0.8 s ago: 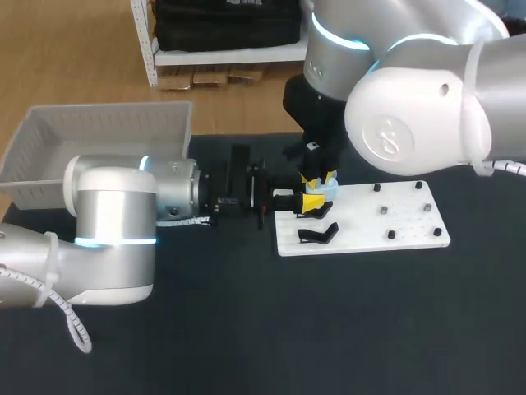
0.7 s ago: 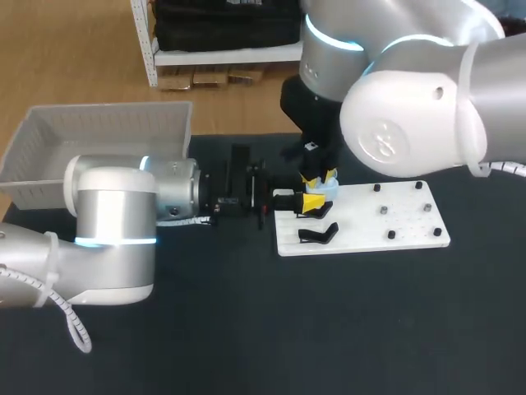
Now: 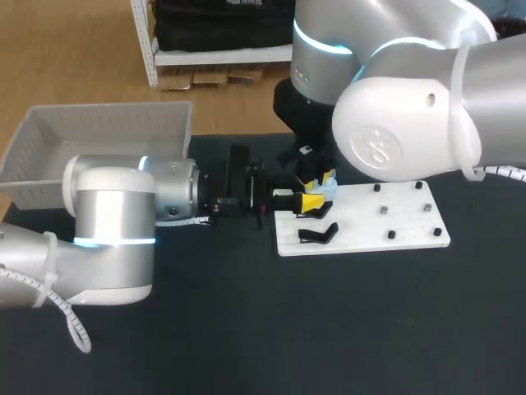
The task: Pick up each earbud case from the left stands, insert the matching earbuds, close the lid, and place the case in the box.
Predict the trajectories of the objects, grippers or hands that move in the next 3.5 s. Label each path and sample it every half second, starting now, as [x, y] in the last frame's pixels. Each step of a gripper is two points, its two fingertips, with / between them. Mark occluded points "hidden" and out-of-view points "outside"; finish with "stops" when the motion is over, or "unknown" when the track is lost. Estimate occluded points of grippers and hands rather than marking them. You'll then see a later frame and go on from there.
light blue earbud case: [322, 185] [322, 185] [323, 184] [323, 184] [323, 184] [323, 184] [323, 188] [289, 162]
robot's left gripper: [321, 187]/[322, 197] [321, 187]/[322, 197] [322, 186]/[323, 197] [322, 186]/[323, 197] [322, 186]/[323, 197] [322, 186]/[323, 196] [323, 187]/[324, 197] [291, 161]/[293, 172]
robot's right gripper: [311, 188]/[318, 184] [311, 187]/[319, 183] [307, 189]/[325, 178] [302, 176]/[322, 166] [325, 148]/[373, 137] [325, 162]/[371, 153] [329, 174]/[376, 166] [348, 145]/[398, 139]

